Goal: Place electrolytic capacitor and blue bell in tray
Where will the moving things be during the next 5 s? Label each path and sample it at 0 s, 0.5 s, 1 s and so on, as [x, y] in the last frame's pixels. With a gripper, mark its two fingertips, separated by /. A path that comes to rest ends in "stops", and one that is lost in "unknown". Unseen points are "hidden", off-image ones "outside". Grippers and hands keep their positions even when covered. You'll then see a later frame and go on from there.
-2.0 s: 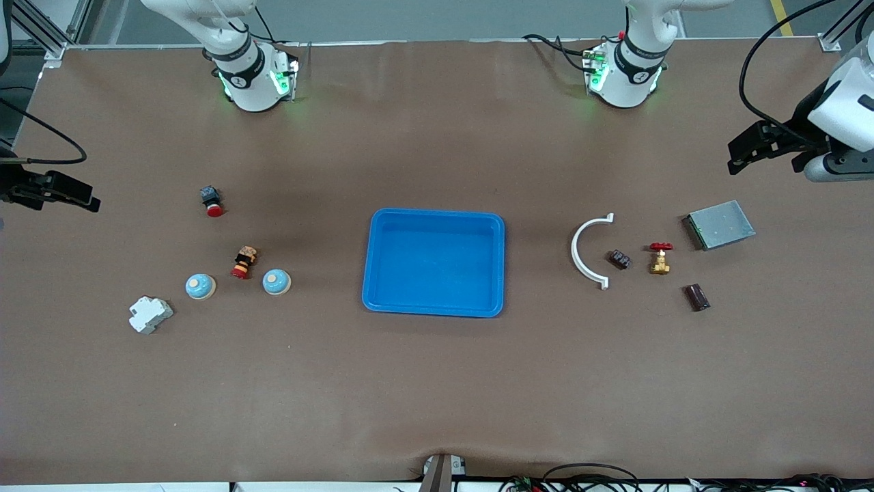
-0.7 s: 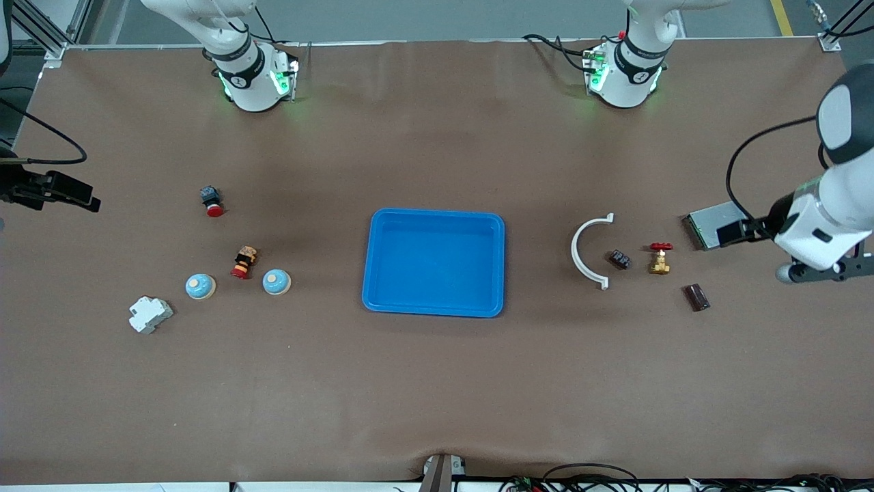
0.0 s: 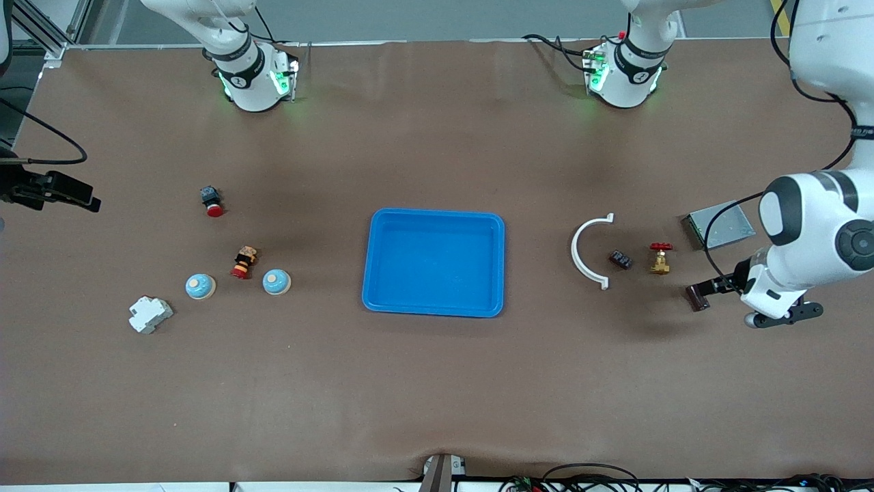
dark brown cylindrical capacitor: [696, 297] [696, 297] [697, 297] [697, 297] [697, 297] [657, 287] [595, 271] [554, 264] [513, 258] [472, 252] [474, 255]
robot's left gripper: [702, 291]/[738, 283] [694, 298]/[715, 290] [688, 296]/[704, 290] [691, 299]/[701, 295] [687, 296]/[698, 293] [648, 287]/[658, 282] [586, 271]/[596, 264] [528, 252]/[537, 244] [490, 249]/[496, 239] [466, 249]/[471, 239] [468, 256]/[473, 242]
robot's right gripper: [47, 206]/[98, 207] [47, 206]/[98, 207] [52, 208]/[103, 209] [90, 225]/[139, 222] [150, 238]/[197, 235] [191, 248]/[234, 244] [227, 253]/[268, 247] [253, 262]/[292, 254] [260, 267]/[298, 257] [252, 281]/[285, 261] [257, 284]/[284, 257]

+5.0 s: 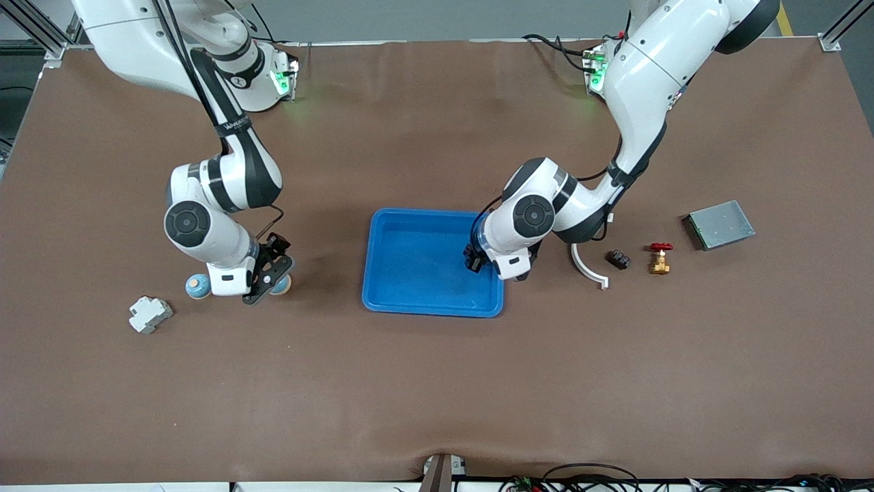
small black electrolytic capacitor: [619, 258] [619, 258] hidden hidden [619, 258] [619, 258] [619, 262] [621, 266] [624, 280] [570, 291] [505, 294]
light blue bell: [276, 282] [276, 282] [276, 282] [276, 282] hidden hidden hidden [276, 280] [292, 271] [330, 250] [357, 242]
robot's left gripper: [468, 256]/[474, 242] [475, 271]/[490, 239] [545, 280]/[567, 248] [614, 288]/[640, 259] [630, 281]/[653, 254] [625, 275]/[643, 251] [610, 265]/[624, 249] [615, 267]/[623, 258] [617, 282]/[626, 273] [562, 296]/[570, 285] [500, 293]/[507, 282]
robot's right gripper: [257, 284]/[284, 257] [259, 289]/[282, 260] [263, 293]/[286, 264] [265, 293]/[287, 264] [267, 295]/[289, 266] [272, 292]/[287, 272] [272, 292]/[287, 272] [268, 286]/[285, 267] [287, 267]/[308, 252] [320, 248]/[345, 240] [351, 237]/[375, 233]

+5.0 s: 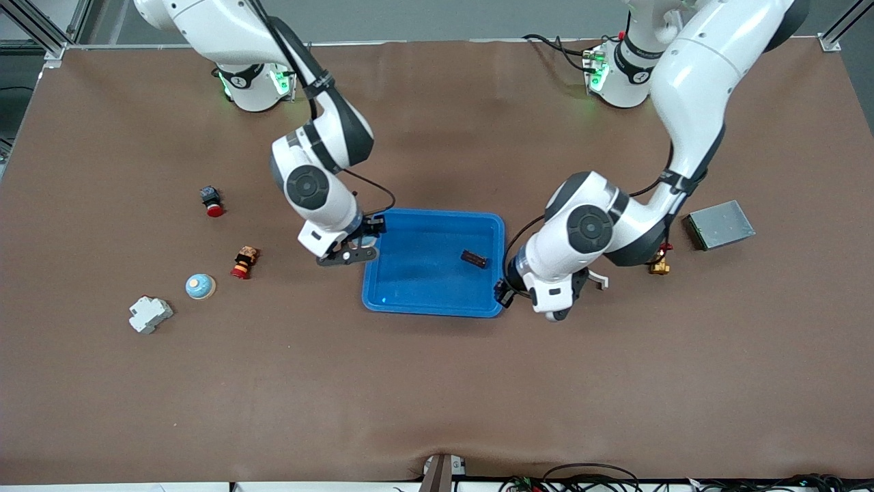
small black electrolytic capacitor: [504, 294] [495, 295] [487, 297] [479, 297] stops
light blue bell: [358, 242] [371, 243] [384, 244] [396, 245] stops
robot's left gripper: [499, 294]/[506, 282] [477, 294]/[483, 283] [474, 294]/[479, 283] [477, 306]/[493, 276] [544, 305]/[574, 275] [623, 281]/[660, 251] [676, 250]/[713, 220] [744, 208]/[799, 195] [740, 177]/[801, 177] [764, 169]/[823, 167] [765, 164]/[825, 163]
robot's right gripper: [351, 237]/[376, 233] [376, 229]/[400, 227] [386, 230]/[410, 229] [388, 237]/[411, 237] [387, 239]/[412, 239] [379, 237]/[413, 237] [331, 235]/[370, 230] [261, 244]/[302, 230] [193, 272]/[231, 251] [171, 293]/[202, 265] [175, 297]/[201, 267]

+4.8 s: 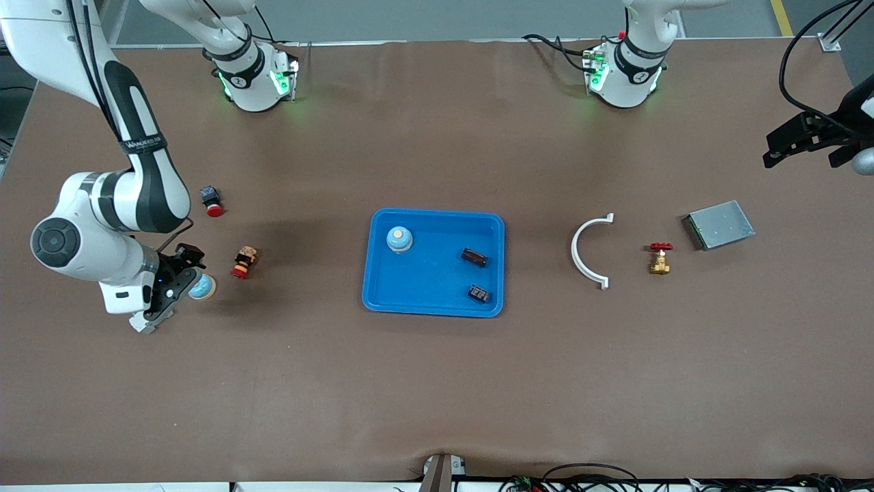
robot's left gripper: [767, 163]/[827, 163] [772, 166]/[831, 165] [772, 162]/[833, 161] [772, 163]/[832, 161] [759, 163]/[819, 161] [739, 161]/[799, 163] stops
robot's right gripper: [174, 297]/[201, 267] [181, 296]/[206, 266] [185, 294]/[209, 265] [184, 295]/[208, 266] [187, 296]/[210, 267] [187, 298]/[211, 269] [186, 299]/[210, 270] [188, 303]/[212, 275] [190, 302]/[208, 281] [187, 297]/[204, 277] [190, 290]/[213, 273]

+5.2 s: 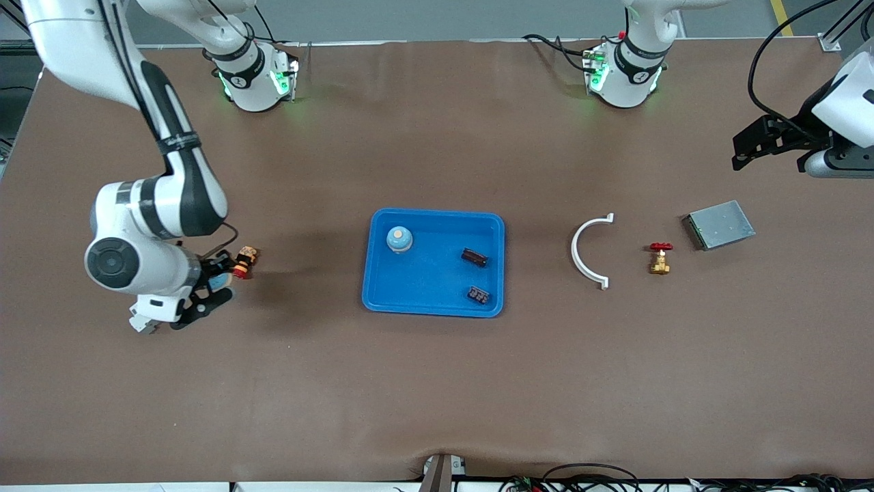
light blue bell: [217, 283] [282, 279] [347, 275] [379, 279] [390, 280] [392, 281] [393, 282] [393, 283] [391, 278] stops
robot's right gripper: [205, 284]/[230, 269] [277, 267]/[305, 260] [339, 266]/[366, 263] [369, 270]/[396, 268] [382, 271]/[407, 270] [382, 274]/[407, 273] [379, 276]/[405, 275] [378, 276]/[414, 274] [365, 242]/[405, 239] [311, 187]/[359, 185] [224, 170]/[275, 165]

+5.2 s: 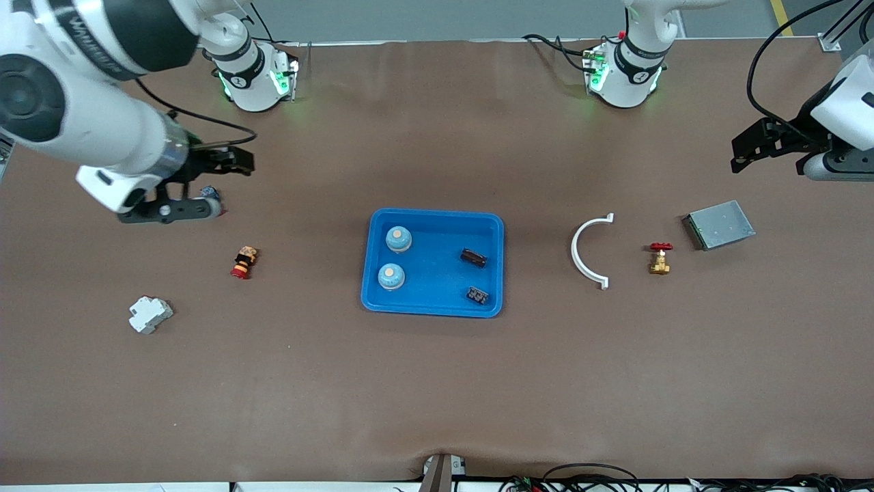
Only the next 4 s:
robot's left gripper: [735, 168]/[795, 170] [735, 168]/[795, 170] [733, 168]/[792, 170] [733, 168]/[792, 170] [734, 171]/[795, 172] [736, 169]/[798, 170] [715, 175]/[774, 178] [721, 168]/[782, 171] [746, 140]/[807, 141]
robot's right gripper: [197, 174]/[248, 169] [135, 192]/[185, 192] [99, 204]/[149, 204] [82, 215]/[134, 212] [76, 213]/[130, 210] stops

